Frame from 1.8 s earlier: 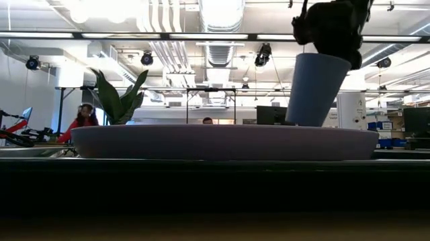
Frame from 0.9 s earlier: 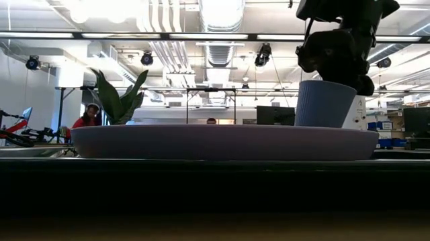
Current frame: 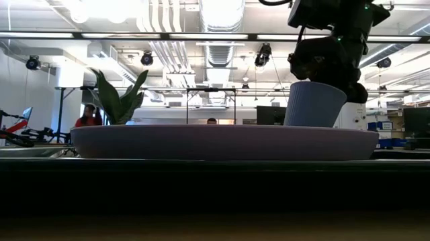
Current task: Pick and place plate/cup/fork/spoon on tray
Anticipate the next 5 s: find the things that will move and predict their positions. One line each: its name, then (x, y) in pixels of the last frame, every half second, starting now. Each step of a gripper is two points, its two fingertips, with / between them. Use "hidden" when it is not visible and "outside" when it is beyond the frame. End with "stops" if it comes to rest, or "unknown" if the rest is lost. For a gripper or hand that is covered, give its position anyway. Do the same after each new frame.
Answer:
blue ribbed cup: (310, 118) (320, 107) (319, 122) (308, 122) (309, 120) (309, 120) (305, 124) (300, 125) (299, 125) stops
robot's right gripper: (316, 120)/(317, 120) (324, 96)/(324, 96) (322, 108)/(322, 108) (311, 108)/(311, 108) (312, 108)/(312, 108) (312, 108)/(312, 108) (308, 106)/(309, 108) (305, 105)/(308, 107) (290, 50)/(293, 56) outside outside

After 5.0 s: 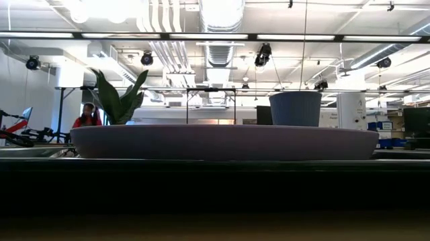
blue ribbed cup: (296, 125) (296, 125) (296, 125) (296, 125) (296, 125) (297, 125) (300, 125) (298, 127) (309, 127) (313, 127) (313, 127)
purple plate: (224, 144) (224, 144) (224, 144) (224, 144) (224, 144) (225, 144) (228, 145) (239, 145) (251, 146) (255, 146) (255, 146)
black tray: (215, 185) (215, 185) (215, 185) (215, 185) (215, 185) (215, 183) (215, 179) (215, 171) (222, 169) stops
robot's left gripper: outside outside outside outside (109, 69)/(112, 65) (90, 140)/(94, 142) (114, 153)/(117, 154) (132, 147)/(135, 149) (149, 138)/(152, 139) (154, 126)/(158, 126) (137, 59)/(140, 55)
robot's right gripper: outside outside outside outside outside outside outside outside outside outside (359, 14)/(360, 21)

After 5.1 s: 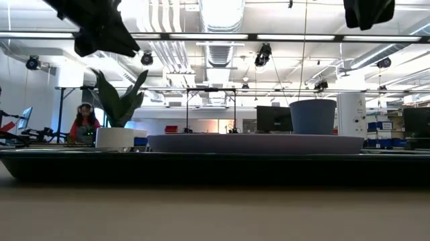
robot's left gripper: (135, 53)/(138, 49) (135, 54)/(138, 50) (133, 42)/(135, 37) stops
robot's right gripper: (364, 15)/(364, 23) (428, 16)/(422, 27) outside outside outside outside (425, 155)/(424, 158) (415, 157)/(413, 158) (409, 157)/(407, 158) (401, 156)/(399, 156) (394, 154)/(393, 153)

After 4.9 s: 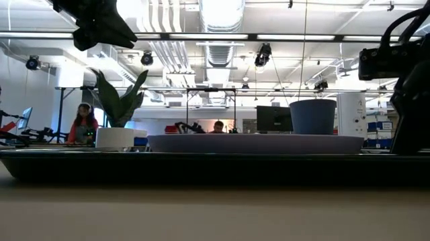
robot's left gripper: (133, 43)/(135, 38) (133, 44)/(135, 39) (132, 44)/(134, 38) (130, 40)/(132, 34) (128, 19)/(127, 11) outside outside outside outside (98, 2)/outside (100, 10)/(91, 2)
robot's right gripper: (396, 155)/(395, 154) (378, 153)/(377, 151) (367, 139)/(366, 139) (309, 12)/(307, 20) outside outside outside outside outside outside outside

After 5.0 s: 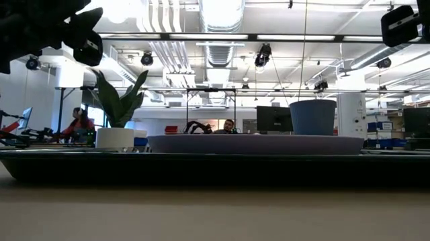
robot's left gripper: (100, 10)/(91, 2) (115, 27)/(109, 20) (117, 48)/(111, 42) (100, 16)/(93, 9) (93, 29)/(86, 23) (90, 47)/(83, 41) (94, 56)/(87, 50) (96, 62)/(90, 57) (98, 67)/(92, 62) (100, 71)/(94, 67) (100, 53)/(94, 49)
robot's right gripper: outside outside outside outside (391, 3)/(380, 9) (385, 21)/(374, 26) (385, 25)/(374, 31) (384, 36)/(374, 40) (381, 48)/(371, 51) (381, 50)/(371, 54) (381, 44)/(371, 47)

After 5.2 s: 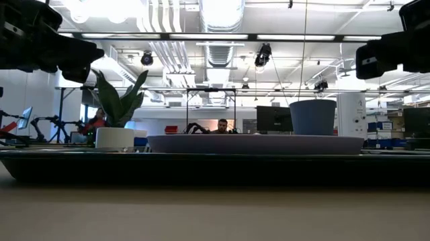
robot's left gripper: (100, 53)/(94, 49) (100, 57)/(94, 53) (101, 58)/(95, 54) (102, 60)/(96, 56) (102, 60)/(96, 57) (102, 60)/(96, 57) (102, 62)/(97, 59) (104, 55)/(98, 52) (106, 55)/(101, 52) (101, 54)/(96, 51) (102, 59)/(96, 56)
robot's right gripper: (382, 48)/(372, 51) (383, 45)/(373, 48) (382, 46)/(372, 48) (382, 46)/(372, 49) (382, 46)/(372, 48) (382, 45)/(372, 48) (382, 45)/(372, 48) (382, 39)/(372, 41) (365, 48)/(357, 50) (365, 52)/(357, 54) (364, 61)/(356, 63)

